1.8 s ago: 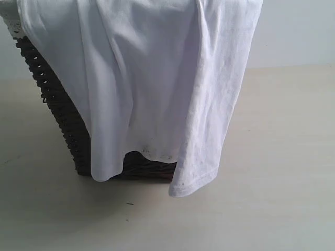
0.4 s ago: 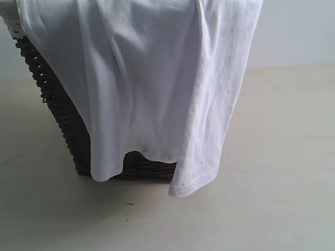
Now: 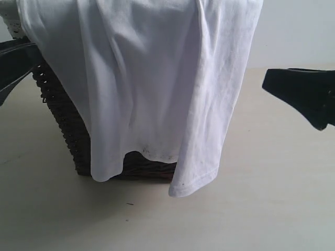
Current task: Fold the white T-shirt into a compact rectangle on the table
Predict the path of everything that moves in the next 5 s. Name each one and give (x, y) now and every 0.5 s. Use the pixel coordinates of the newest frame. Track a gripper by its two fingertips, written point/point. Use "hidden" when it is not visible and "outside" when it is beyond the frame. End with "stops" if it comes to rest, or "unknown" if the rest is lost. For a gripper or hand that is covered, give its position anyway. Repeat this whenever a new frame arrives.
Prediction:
white T-shirt: (149, 76) (153, 73) (156, 73) (132, 54) (113, 39) hidden (31, 3) (78, 113) (98, 150) (114, 179) (120, 196)
robot's left gripper: (24, 47)/(41, 51) (52, 47)/(67, 51) (94, 50)/(95, 50) outside outside outside outside outside outside (82, 70)/(82, 70) (103, 170)/(108, 180)
robot's right gripper: (265, 75)/(285, 74) (256, 79)/(276, 72) (255, 80)/(276, 72) (255, 82)/(275, 73) (242, 100)/(247, 93) (238, 104)/(238, 104) (229, 114)/(229, 114) stops

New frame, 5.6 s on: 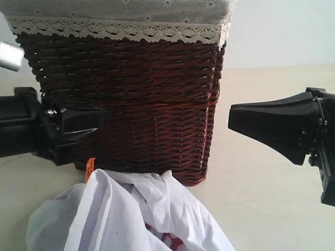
white T-shirt: (128, 217) (128, 217) (128, 217) (128, 217) (128, 217) (128, 217) (128, 217) (131, 218) (133, 207) (147, 154) (138, 165)
dark brown wicker basket: (131, 86) (145, 74) (160, 61) (169, 53) stops
robot's left gripper: (98, 113)/(105, 116) (162, 90)/(162, 90) (185, 73)/(185, 73) (189, 74)/(189, 74) (143, 109)/(152, 116) (96, 174)/(114, 185) (82, 184)/(101, 194) (73, 217)/(87, 225) (123, 154)/(124, 155) (125, 37)/(126, 37) (116, 57)/(116, 57)
robot's right gripper: (229, 114)/(229, 114) (229, 114)/(229, 114) (230, 113)/(230, 113) (232, 113)/(232, 113) (231, 117)/(233, 112) (230, 122)/(233, 118) (230, 123)/(232, 119) (229, 124)/(231, 119) (230, 97)/(231, 92) (197, 80)/(203, 65) (141, 191)/(156, 167)

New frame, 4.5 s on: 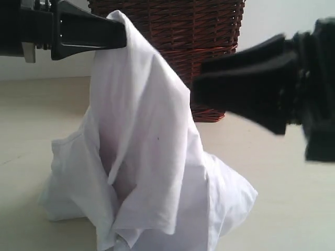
white T-shirt: (147, 154) (138, 165) (136, 168) (135, 169) (132, 172) (139, 167) (144, 91) (142, 67) (135, 79) (121, 55) (141, 101)
robot's left gripper: (125, 37)/(126, 37) (116, 57)/(116, 57) (113, 57)/(114, 58) (112, 57)/(113, 57) (115, 67)/(116, 67) (89, 71)/(90, 71) outside outside outside outside outside
robot's right gripper: (197, 80)/(203, 65) (141, 191)/(156, 167) (163, 218)/(178, 200) (196, 183)/(218, 164) (180, 217)/(201, 197) (193, 160)/(194, 159) outside outside outside outside outside

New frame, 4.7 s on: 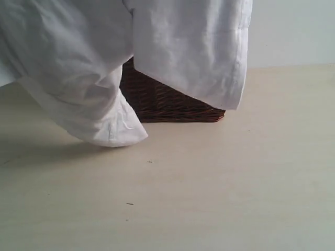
white T-shirt: (115, 42) (158, 140) (167, 205) (147, 212) (131, 213) (123, 214) (123, 214) (123, 214) (121, 209) (120, 207) (118, 206)
robot's left gripper: outside (4, 109)/(5, 110) outside (84, 187)/(88, 193) (6, 227)/(6, 227) (45, 187)/(55, 193) (79, 159)/(89, 173) (82, 171)/(83, 173) (114, 122)/(115, 124) (78, 82)/(92, 98) (62, 119)/(78, 131)
robot's right gripper: outside (291, 7)/(292, 5) (297, 115)/(297, 113) (299, 199)/(299, 197) (325, 196)/(328, 159) (273, 177)/(284, 150) (258, 168)/(270, 142) (253, 168)/(265, 143) (251, 169)/(263, 144) stops

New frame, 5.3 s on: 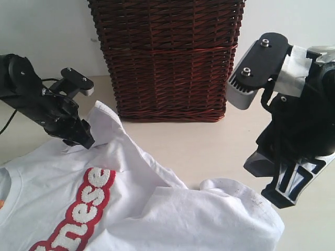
white T-shirt: (118, 205) (118, 205) (118, 204) (118, 204) (116, 204) (104, 201) (92, 198) (92, 198) (92, 198) (92, 198) (93, 195)
robot's left gripper: (78, 131)/(92, 143) (83, 141)/(85, 143) (89, 99)/(89, 100) (84, 77)/(99, 92) (62, 146)/(62, 146) (7, 184)/(8, 185) (13, 144)/(19, 146) (33, 118)/(50, 124) (60, 121)/(65, 123) (73, 110)/(78, 112) (68, 97)/(72, 99)
robot's right gripper: (249, 169)/(262, 144) (249, 169)/(262, 145) (249, 170)/(261, 145) (249, 172)/(262, 147) (250, 173)/(263, 148) (250, 173)/(263, 148) (246, 177)/(259, 152) (246, 177)/(260, 152) (249, 181)/(263, 156) stops

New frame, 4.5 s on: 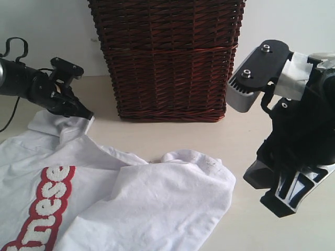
white T-shirt: (92, 198) (93, 195) (94, 192) (94, 191) (94, 191) (94, 191) (93, 189) (85, 182) (83, 180) (83, 180) (86, 184)
robot's left gripper: (73, 110)/(78, 112) (68, 97)/(72, 99) (81, 126)/(81, 126) (100, 121)/(100, 121) (104, 119)/(107, 124) (80, 109)/(90, 117) (70, 131)/(71, 132) (47, 117)/(47, 117) (42, 99)/(57, 101) (33, 82)/(48, 84) (40, 84)/(55, 85)
robot's right gripper: (249, 181)/(262, 156) (249, 181)/(263, 157) (249, 182)/(263, 157) (250, 183)/(264, 159) (251, 184)/(265, 160) (251, 184)/(265, 160) (251, 184)/(266, 160) (251, 184)/(266, 160) (230, 178)/(247, 159) (197, 153)/(214, 147) (204, 186)/(205, 185)

